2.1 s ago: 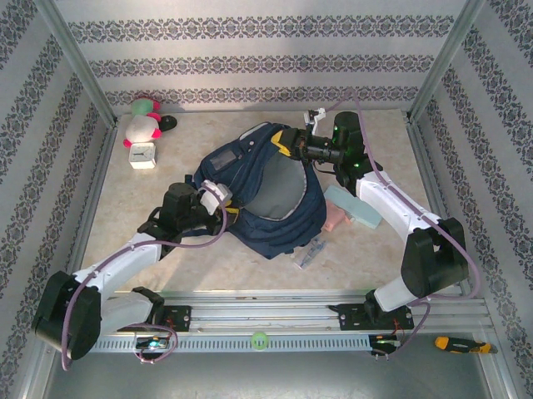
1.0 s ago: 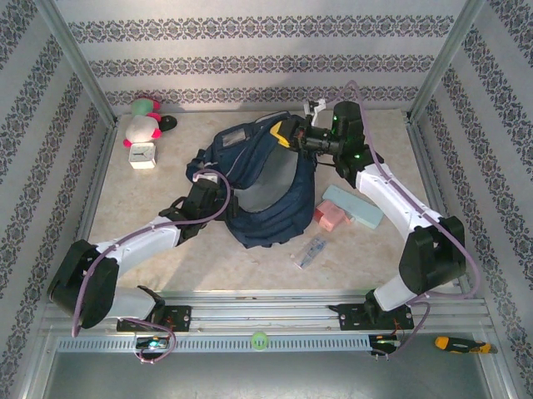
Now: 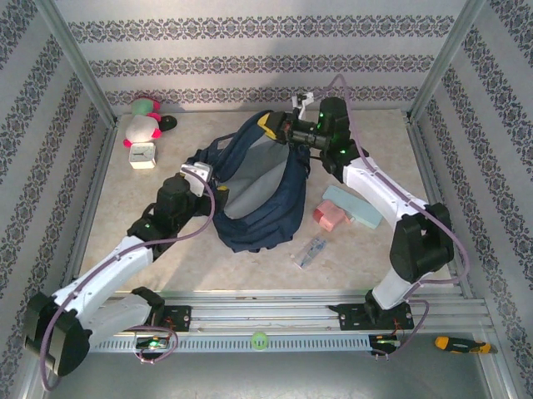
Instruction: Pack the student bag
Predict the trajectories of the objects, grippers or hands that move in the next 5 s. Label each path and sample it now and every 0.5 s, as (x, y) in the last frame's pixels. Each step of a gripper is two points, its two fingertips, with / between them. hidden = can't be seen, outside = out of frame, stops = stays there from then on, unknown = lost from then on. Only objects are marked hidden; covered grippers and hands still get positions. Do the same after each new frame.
navy blue backpack: (254, 185) (242, 190) stops
light blue pencil case: (353, 207) (353, 207) (353, 207) (353, 207) (353, 205) (353, 195) (353, 188) (353, 184) (354, 180) (357, 164) (317, 167)
robot's left gripper: (195, 176)/(223, 187) (222, 144)/(238, 158) (227, 147)/(229, 149) (227, 144)/(228, 146) (224, 144)/(226, 146) (224, 144)/(226, 145) (223, 143)/(225, 145) (223, 143)/(225, 144) (224, 142)/(226, 143) (225, 144)/(226, 145) (228, 148)/(230, 149)
robot's right gripper: (259, 122)/(259, 123) (247, 134)/(248, 134) (288, 144)/(295, 154) (341, 194)/(365, 198) (355, 214)/(381, 207) (358, 193)/(385, 188) (350, 197)/(370, 182) (346, 186)/(365, 171) (350, 190)/(367, 182) (352, 176)/(367, 172) (306, 174)/(319, 180)

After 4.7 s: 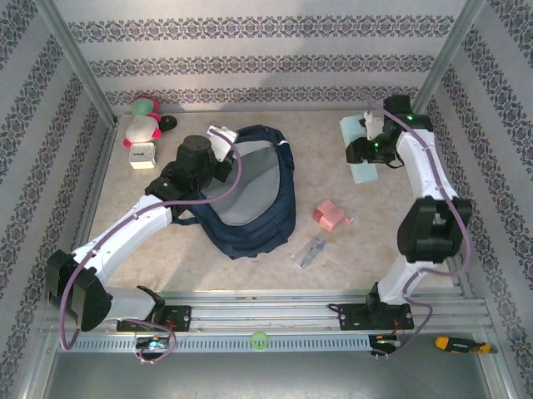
light blue pencil case: (359, 149) (288, 180) (257, 178) (252, 177) (222, 181) (219, 182) (212, 180) stops
robot's right gripper: (350, 160)/(366, 159) (279, 184)/(291, 192) (247, 180)/(257, 191) (245, 171)/(256, 188) (241, 186)/(250, 199) (237, 190)/(244, 200) (225, 171)/(230, 177) (254, 173)/(269, 184) (317, 214)/(344, 214) (329, 223)/(357, 213) (326, 213)/(351, 204)

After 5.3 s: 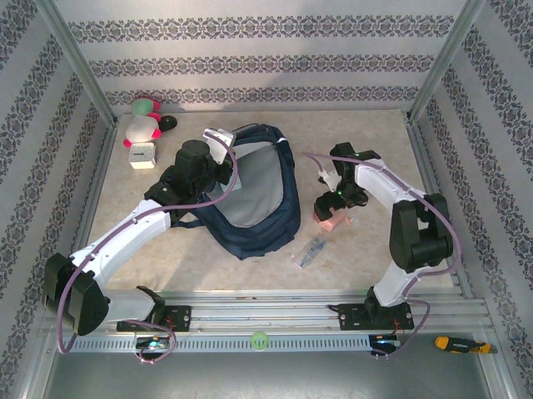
pink pencil sharpener: (331, 215) (340, 212) (341, 212) (336, 209) (307, 198) (278, 187) (262, 184) (249, 177) (246, 172) (250, 171) (255, 170)
robot's right gripper: (323, 217)/(348, 206) (329, 212)/(354, 205) (332, 209)/(359, 207) (329, 215)/(354, 214) (331, 206)/(353, 206) (276, 188)/(294, 193) (250, 181)/(265, 193) (249, 163)/(264, 181) (240, 192)/(251, 202) (225, 182)/(231, 189) (242, 165)/(247, 171)

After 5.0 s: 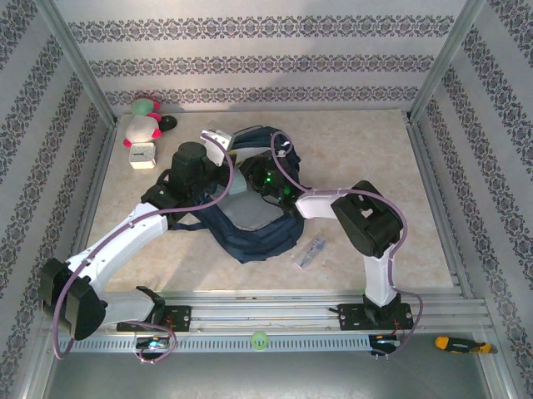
clear plastic compass case: (310, 252) (310, 252) (310, 252) (310, 252) (309, 251) (313, 245) (316, 241) stops
robot's left gripper: (231, 151)/(233, 152) (234, 151)/(236, 152) (236, 157)/(238, 158) (226, 154)/(228, 155) (226, 154)/(228, 155) (226, 154)/(228, 155) (227, 154)/(229, 155) (227, 154)/(229, 155) (240, 180)/(247, 187) (192, 174)/(211, 183) (182, 183)/(202, 189)
robot's right gripper: (242, 165)/(247, 171) (249, 170)/(257, 178) (259, 187)/(271, 193) (307, 232)/(325, 239) (302, 256)/(324, 263) (306, 243)/(325, 249) (307, 237)/(331, 246) (307, 230)/(327, 240) (309, 205)/(329, 211) (279, 204)/(295, 191) (250, 226)/(252, 202)

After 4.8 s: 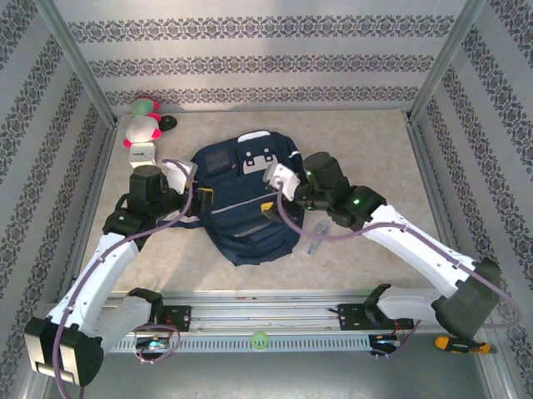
navy blue backpack: (249, 195) (250, 193) (252, 187) (252, 187) (252, 186) (250, 181) stops
robot's left gripper: (192, 182)/(210, 192) (178, 188)/(198, 193) (196, 197)/(206, 213) (210, 192)/(219, 208) (219, 194)/(221, 199) (228, 203)/(228, 203) (224, 205)/(224, 205) (230, 214)/(230, 215) (251, 221)/(256, 223) (226, 194)/(239, 212) (234, 196)/(240, 221)
robot's right gripper: (263, 206)/(272, 185) (254, 242)/(251, 225) (264, 198)/(264, 198) (264, 198)/(264, 198) (264, 195)/(264, 195) (260, 185)/(260, 185) (263, 184)/(277, 170) (276, 205)/(288, 205) (271, 203)/(284, 204) (277, 196)/(289, 192) (271, 212)/(282, 207)

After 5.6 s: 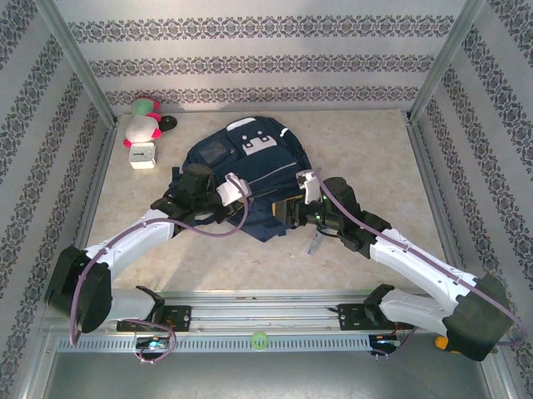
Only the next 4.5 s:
navy blue backpack: (249, 177) (252, 176) (253, 176) (253, 176) (247, 180) (243, 182) (241, 182) (238, 184) (235, 188) (232, 191)
robot's left gripper: (244, 199)/(244, 199) (250, 200)/(250, 200) (252, 200)/(252, 200) (252, 200)/(252, 200) (247, 202)/(247, 202) (220, 205)/(229, 220) (256, 194)/(263, 210) (247, 203)/(247, 203) (235, 203)/(241, 222) (266, 197)/(270, 208)
robot's right gripper: (273, 206)/(284, 204) (257, 211)/(266, 212) (256, 207)/(261, 208) (269, 202)/(269, 202) (287, 199)/(287, 199) (276, 210)/(276, 210) (274, 209)/(274, 209) (286, 204)/(286, 204) stops

